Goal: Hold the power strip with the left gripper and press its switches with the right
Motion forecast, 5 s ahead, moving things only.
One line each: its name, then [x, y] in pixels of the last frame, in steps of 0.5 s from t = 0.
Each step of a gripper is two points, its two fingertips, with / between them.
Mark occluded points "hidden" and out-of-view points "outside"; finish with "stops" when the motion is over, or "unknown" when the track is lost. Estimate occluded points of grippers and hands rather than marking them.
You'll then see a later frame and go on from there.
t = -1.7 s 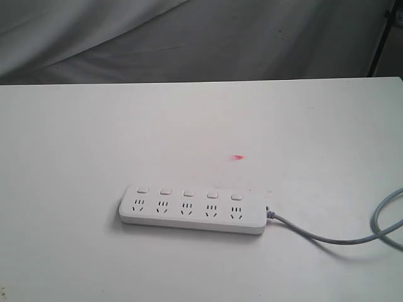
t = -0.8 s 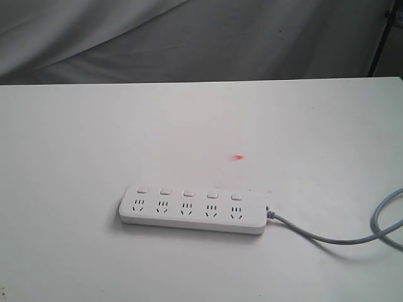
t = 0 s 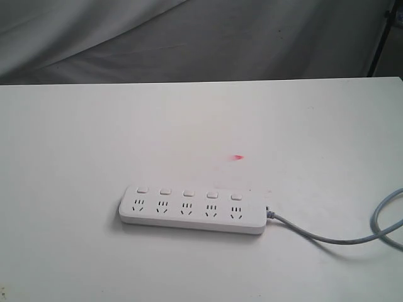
left gripper: outside outside outside outside outside outside [18, 50]/[4, 107] [31, 77]/[5, 138] [45, 115]/[2, 175] [66, 134]/[10, 176] [79, 139]/[46, 186]

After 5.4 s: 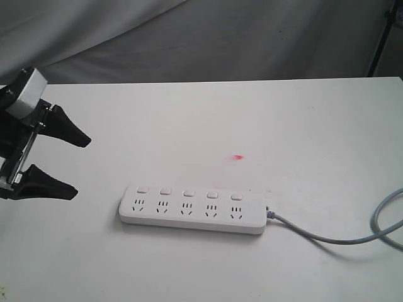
left gripper: [89, 143]/[76, 194] [103, 137]/[92, 190] [121, 150]/[113, 200] [134, 166]/[130, 212] [138, 171]/[135, 216] [136, 176]/[130, 220] [136, 179]/[131, 219] [137, 182]/[133, 219] [138, 182]/[135, 218] stops

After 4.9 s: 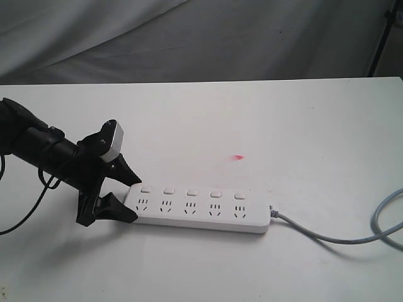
right gripper: outside outside outside outside outside outside [258, 46]/[261, 53] [229, 97]/[232, 104] [188, 129]/[191, 135] [165, 142]/[168, 147] [163, 139]/[166, 144]

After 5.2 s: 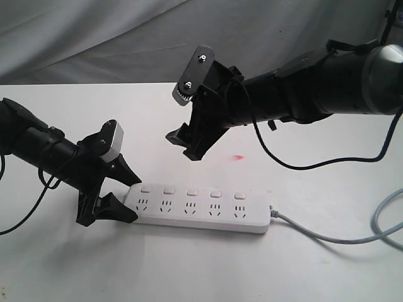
right gripper: [166, 136]/[169, 141] [149, 151]/[152, 155] [136, 167]/[139, 171] [134, 180]/[137, 184] [138, 183]/[141, 187] [140, 183]/[143, 187] [141, 183]/[144, 187] [140, 183]/[143, 187] [136, 184]/[140, 188] [135, 186]/[139, 190] [138, 181]/[142, 185]

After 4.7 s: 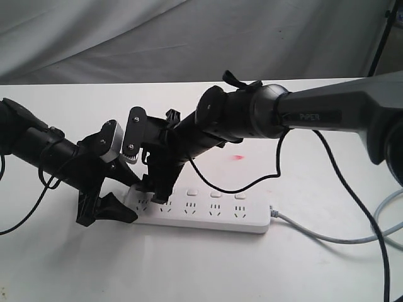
right gripper: [135, 187]/[140, 191] [140, 178]/[144, 181] [151, 172]/[155, 176] [160, 176]/[164, 180] [161, 183]/[166, 187] [163, 185]/[168, 189] [165, 184]/[169, 187] [161, 169]/[165, 172] [161, 170]/[165, 174] [169, 175]/[173, 178] [176, 180]/[180, 183]

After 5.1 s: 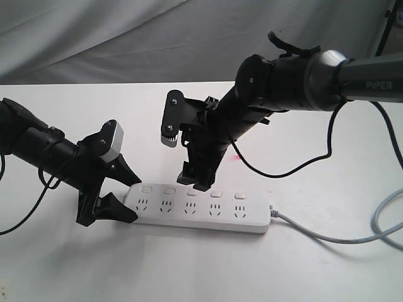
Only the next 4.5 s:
right gripper: [177, 181]/[181, 184] [183, 185]/[187, 189] [183, 184]/[187, 187] [181, 186]/[185, 189] [180, 187]/[184, 191] [181, 187]/[185, 190] [179, 180]/[183, 183] [181, 174]/[185, 178] [193, 176]/[197, 180] [207, 181]/[212, 184]

